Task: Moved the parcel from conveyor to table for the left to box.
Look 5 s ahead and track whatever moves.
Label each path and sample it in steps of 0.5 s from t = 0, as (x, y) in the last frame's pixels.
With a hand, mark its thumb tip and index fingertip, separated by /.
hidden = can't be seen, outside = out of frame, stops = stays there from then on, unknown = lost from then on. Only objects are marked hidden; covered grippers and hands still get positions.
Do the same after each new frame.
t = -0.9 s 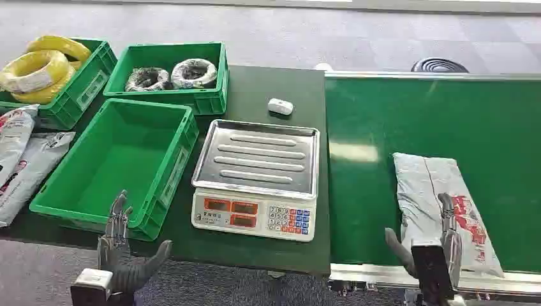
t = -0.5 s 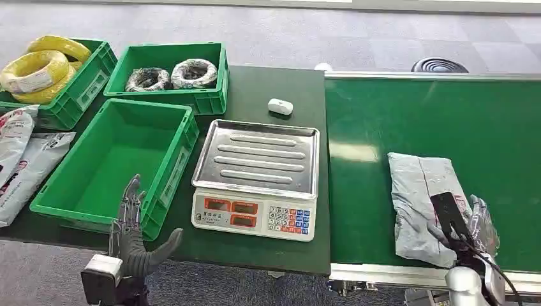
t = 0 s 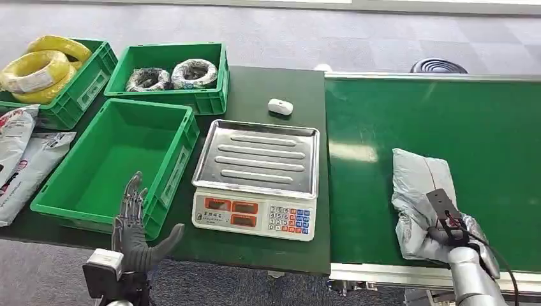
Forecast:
grey plastic parcel with red print: (431, 208) (425, 153) (418, 97) (337, 129) (273, 154) (275, 157) (277, 158) (277, 155) (277, 152) (172, 103) (117, 129)
left robot hand: (181, 226)/(139, 173) (182, 215)/(138, 161) (183, 204)/(137, 148) (183, 194)/(137, 138) (187, 183)/(142, 126) (206, 166)/(168, 108) (227, 154)/(197, 100) (242, 162)/(219, 112) (257, 170)/(241, 125) (160, 120)/(129, 98) (104, 133)/(64, 105)
right robot hand: (430, 232)/(464, 217) (430, 164)/(459, 151) (429, 96)/(454, 85) (343, 126)/(367, 105) (283, 151)/(310, 120) (336, 156)/(376, 116) (377, 164)/(428, 122) (388, 178)/(442, 137) (399, 192)/(455, 152) (402, 206)/(460, 168) (402, 212)/(460, 174)

